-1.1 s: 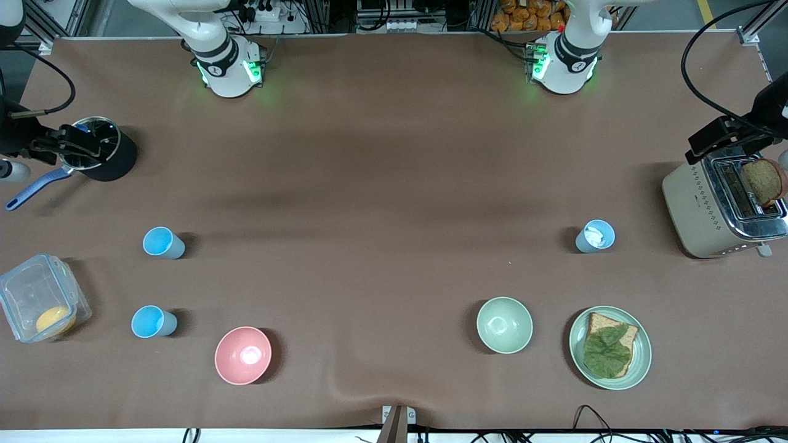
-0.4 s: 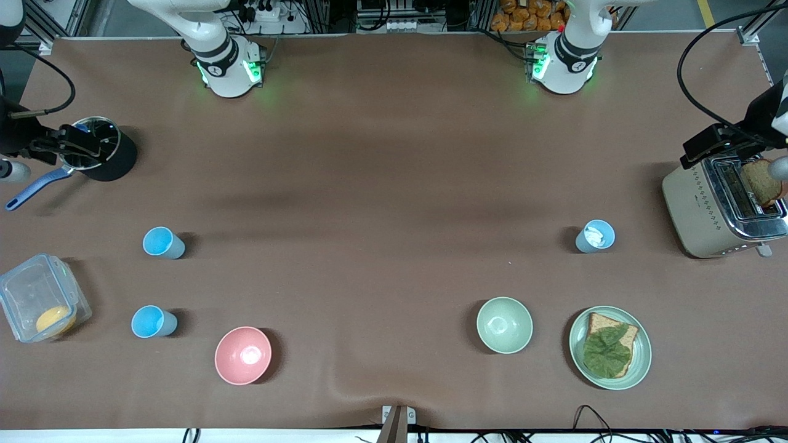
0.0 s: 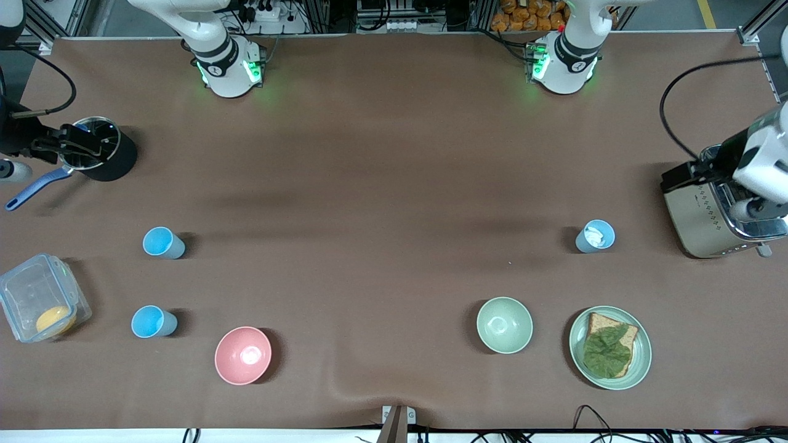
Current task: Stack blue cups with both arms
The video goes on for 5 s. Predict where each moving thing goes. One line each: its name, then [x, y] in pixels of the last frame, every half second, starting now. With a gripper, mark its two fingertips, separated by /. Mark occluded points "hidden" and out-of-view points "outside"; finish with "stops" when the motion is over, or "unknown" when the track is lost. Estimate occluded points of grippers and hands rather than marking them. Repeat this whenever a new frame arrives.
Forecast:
blue cup: [164, 242] [164, 242] [164, 242] [164, 242] [164, 242] [165, 240] [165, 236] [172, 224] [199, 217] [236, 210] [267, 206]
blue cup with white contents: [595, 236] [595, 236] [595, 236] [595, 236] [587, 240] [569, 248] [537, 251] [455, 231] [407, 219] [388, 218] [384, 217]
robot's left gripper: [665, 189]/[713, 181] [641, 222]/[683, 216] [611, 232]/[646, 227] [597, 239]/[630, 234] [600, 238]/[617, 236] [604, 245]/[605, 245] [553, 253]/[554, 253] [460, 227]/[461, 227] [420, 216]/[421, 216] [399, 214]/[400, 214] [384, 220]/[404, 213]
robot's right gripper: [59, 159]/[105, 158] [68, 167]/[110, 166] [108, 225]/[143, 227] [121, 241]/[153, 240] [133, 243]/[159, 242] [149, 243]/[153, 242] [152, 237]/[153, 237] [155, 222]/[156, 222] [189, 217]/[190, 217] [222, 207]/[224, 207] [257, 201]/[258, 201]

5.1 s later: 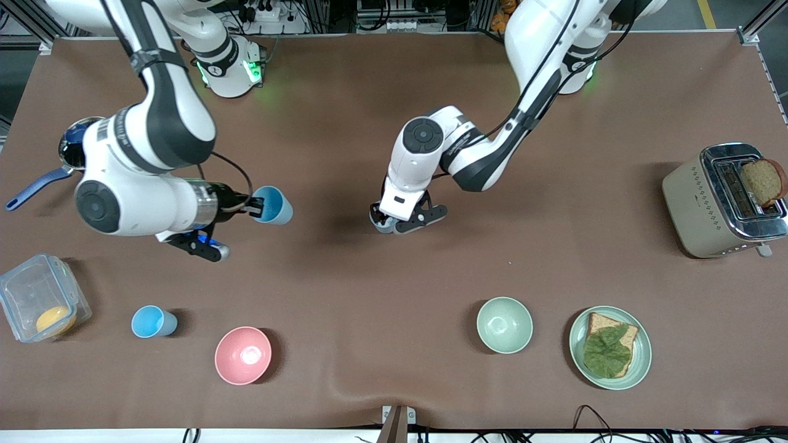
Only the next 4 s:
blue cup: [271, 206] [338, 200] [384, 194] [383, 202] [383, 210] stops
robot's left gripper: [383, 221]/[405, 212] [440, 225]/[475, 208] [553, 223]/[596, 207] [620, 210]/[667, 200] [623, 204]/[671, 194] [635, 194]/[684, 185] [653, 186]/[703, 179] [656, 181]/[707, 174] [656, 180]/[708, 176]
robot's right gripper: [261, 200]/[262, 201] [333, 192]/[334, 193] [372, 189]/[373, 189] [371, 199]/[372, 199] [371, 201]/[375, 203] [344, 197]/[373, 211] [276, 203]/[311, 214] [168, 211]/[208, 212] [79, 190]/[125, 184]

